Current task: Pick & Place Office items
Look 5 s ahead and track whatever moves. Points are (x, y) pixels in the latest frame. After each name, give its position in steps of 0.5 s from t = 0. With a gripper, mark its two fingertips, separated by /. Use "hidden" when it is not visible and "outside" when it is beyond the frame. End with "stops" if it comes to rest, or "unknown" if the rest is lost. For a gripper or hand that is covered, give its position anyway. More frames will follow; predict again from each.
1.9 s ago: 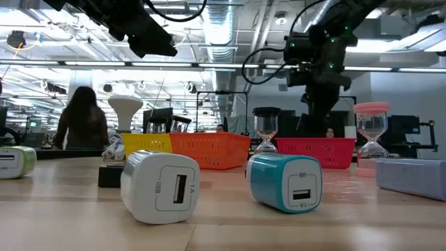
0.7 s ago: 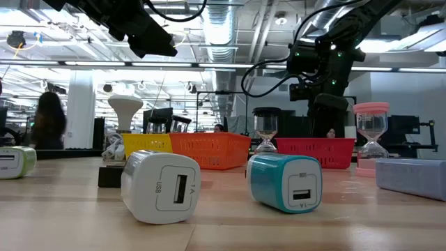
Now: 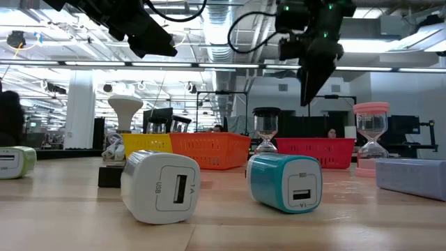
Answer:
black-capped hourglass: (266, 139) (266, 139) (266, 139) (266, 139) (266, 139) (266, 139) (266, 139) (266, 139) (267, 132) (243, 110) (202, 81)
robot's left gripper: (176, 53)/(171, 42) (176, 53)/(171, 40) (169, 44)/(160, 28) (214, 33)/(211, 21) (262, 71)/(268, 61) (272, 105)/(280, 99) (271, 113)/(280, 108) (273, 115)/(279, 110) (272, 114)/(278, 110) (259, 75)/(263, 66) (208, 51)/(213, 44)
robot's right gripper: (306, 101)/(302, 105) (325, 49)/(312, 61) (340, 35)/(317, 52) (331, 50)/(311, 66) (361, 56)/(335, 72) (363, 58)/(337, 74) stops

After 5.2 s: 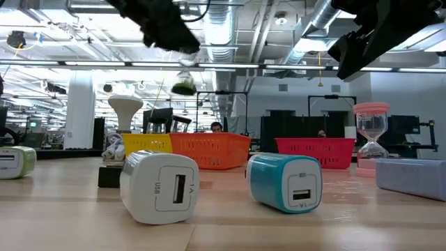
black-capped hourglass: (185, 69) (167, 95) (149, 121) (143, 134) (144, 137) stops
robot's left gripper: (192, 53)/(198, 47) (154, 88)/(161, 84) (147, 109)/(155, 105) (143, 116)/(151, 113) (144, 115)/(152, 112) (148, 109)/(156, 106) (151, 98)/(158, 94) (153, 81)/(158, 73) (160, 21)/(147, 6) (90, 100)/(47, 88) (39, 149)/outside
robot's right gripper: (364, 60)/(340, 77) (364, 59)/(339, 76) (361, 57)/(336, 73) (361, 57)/(336, 73) (361, 57)/(336, 73) (361, 57)/(336, 73) (360, 56)/(335, 72) (358, 54)/(333, 70) (351, 44)/(325, 61) stops

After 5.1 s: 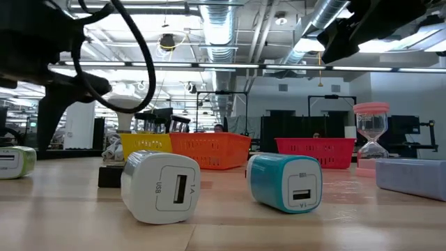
green USB charger: (13, 162) (15, 162) (106, 131) (193, 108) hidden hidden hidden hidden hidden hidden hidden
robot's left gripper: (42, 153)/outside (35, 171)/outside (115, 141)/(94, 145) (214, 101)/(212, 103) (207, 142)/(204, 144) (207, 142)/(202, 146) (213, 110)/(209, 111) (211, 68)/(201, 60) (148, 105)/(101, 111) (166, 147)/(106, 160) (159, 162)/(105, 174)
robot's right gripper: (350, 43)/(324, 60) (350, 43)/(324, 60) (350, 43)/(324, 60) (351, 44)/(324, 59) (352, 46)/(325, 61) (352, 46)/(324, 60) (346, 37)/(319, 53) (345, 36)/(318, 52) (344, 35)/(318, 52) (341, 31)/(315, 47) (341, 30)/(314, 46)

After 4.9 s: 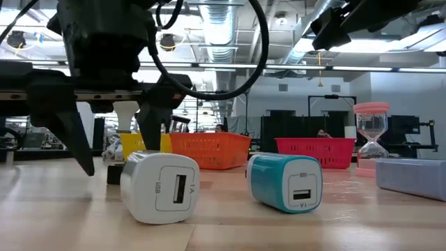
small black box: (130, 175) (138, 173) (138, 173) (138, 173) hidden (139, 155) (164, 107) (185, 78) (184, 77) (187, 73) (187, 73)
robot's left gripper: (156, 162)/(98, 173) (170, 143)/(130, 146) (174, 155)/(138, 156) (167, 171)/(127, 176) (163, 175)/(125, 182) (157, 174)/(118, 181) (190, 107)/(168, 99) (200, 88)/(185, 74) (202, 85)/(185, 69) (203, 81)/(185, 63) (203, 81)/(185, 63)
robot's right gripper: (341, 30)/(314, 46) (341, 30)/(314, 46) (341, 30)/(314, 46) (341, 30)/(314, 46) (339, 27)/(313, 44) (324, 30)/(303, 44) (300, 54)/(282, 54) (231, 78)/(218, 56) (188, 88)/(178, 65) (184, 89)/(179, 78) (184, 87)/(180, 80)

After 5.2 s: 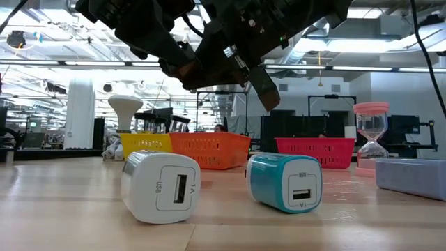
small black box: (187, 73) (198, 75) (235, 69) (294, 75) (307, 121) hidden hidden hidden hidden hidden hidden
robot's left gripper: (203, 81)/(185, 63) (206, 81)/(188, 63) (206, 48)/(194, 26) (205, 39)/(194, 17) (205, 39)/(194, 16) (205, 38)/(194, 15) (205, 38)/(194, 15) (205, 38)/(194, 14) (203, 40)/(191, 16) stops
robot's right gripper: (184, 87)/(181, 80) (184, 87)/(181, 80) (228, 89)/(225, 83) (304, 87)/(303, 85) (312, 138)/(311, 137) (311, 160)/(310, 158) (320, 136)/(317, 134) (308, 79)/(307, 83) (343, 46)/(329, 58) (367, 62)/(345, 74) (363, 86)/(345, 95)

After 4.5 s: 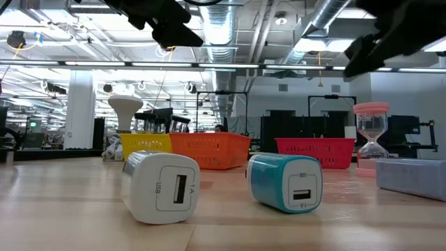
pink hourglass: (372, 139) (372, 139) (372, 139) (372, 139) (372, 139) (372, 139) (372, 139) (372, 139) (369, 136) (332, 99) (286, 92)
robot's left gripper: (202, 43)/(190, 21) (203, 41)/(191, 19) (204, 40)/(192, 16) (205, 37)/(194, 14) (206, 37)/(195, 13) (206, 37)/(194, 13) (206, 37)/(194, 13) (206, 37)/(194, 13) (206, 37)/(194, 13) (206, 36)/(196, 10) (244, 70)/(254, 54)
robot's right gripper: (367, 62)/(345, 74) (363, 86)/(345, 95) (362, 90)/(344, 98) (367, 105)/(345, 111) (376, 115)/(352, 120) (376, 135)/(351, 136) (373, 123)/(349, 125) (373, 123)/(350, 125) (369, 119)/(350, 122) (330, 77)/(315, 83) (278, 74)/(269, 77)

